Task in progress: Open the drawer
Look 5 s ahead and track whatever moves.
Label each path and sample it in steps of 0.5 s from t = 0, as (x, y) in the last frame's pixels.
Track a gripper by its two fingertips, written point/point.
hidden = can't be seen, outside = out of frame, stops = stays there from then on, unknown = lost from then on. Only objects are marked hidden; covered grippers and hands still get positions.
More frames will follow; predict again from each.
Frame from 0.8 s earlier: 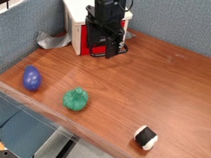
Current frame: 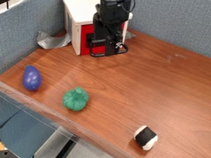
red-fronted wooden drawer: (96, 27) (96, 27) (96, 27) (96, 27) (97, 29) (99, 31) (101, 34) (104, 39) (107, 44) (109, 48) (110, 50)
black robot gripper: (111, 55)/(100, 43) (112, 58)/(103, 44) (113, 59)/(104, 45) (114, 61)/(105, 46) (116, 62)/(109, 51) (119, 63)/(114, 56) (122, 64)/(119, 60) (128, 69)/(124, 65) (131, 76)/(128, 71) (133, 81)/(130, 76) (135, 83)/(131, 78)

